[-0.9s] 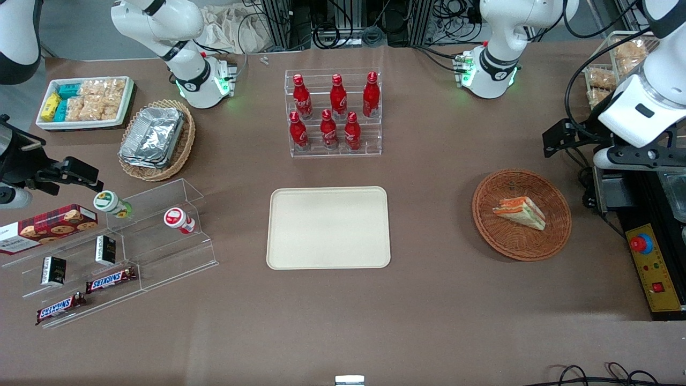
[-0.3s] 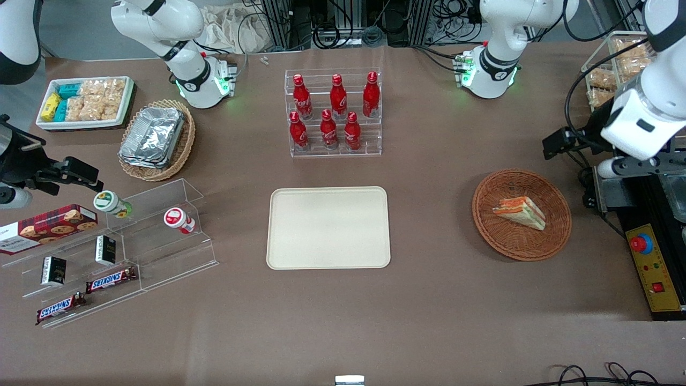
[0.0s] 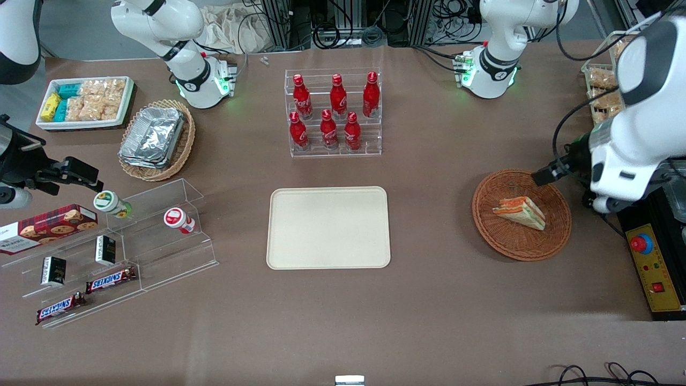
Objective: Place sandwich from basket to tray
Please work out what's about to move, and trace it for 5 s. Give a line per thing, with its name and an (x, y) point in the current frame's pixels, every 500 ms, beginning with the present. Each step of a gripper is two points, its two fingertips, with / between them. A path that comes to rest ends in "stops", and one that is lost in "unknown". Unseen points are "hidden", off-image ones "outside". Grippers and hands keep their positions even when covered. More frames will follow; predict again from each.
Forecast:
wrapped triangular sandwich: (521, 212) (521, 212) (521, 212) (523, 211) (535, 199) (512, 190) (464, 184) hidden hidden hidden hidden
gripper: (536, 180)/(569, 160) (531, 215)/(552, 190) (529, 218)/(542, 192) (522, 219)/(532, 195) (532, 214)/(536, 204) (531, 195)/(536, 191) (445, 189)/(452, 187) (400, 213)/(407, 214) (376, 220)/(382, 221) (372, 224)/(378, 225) (365, 225)/(382, 226)

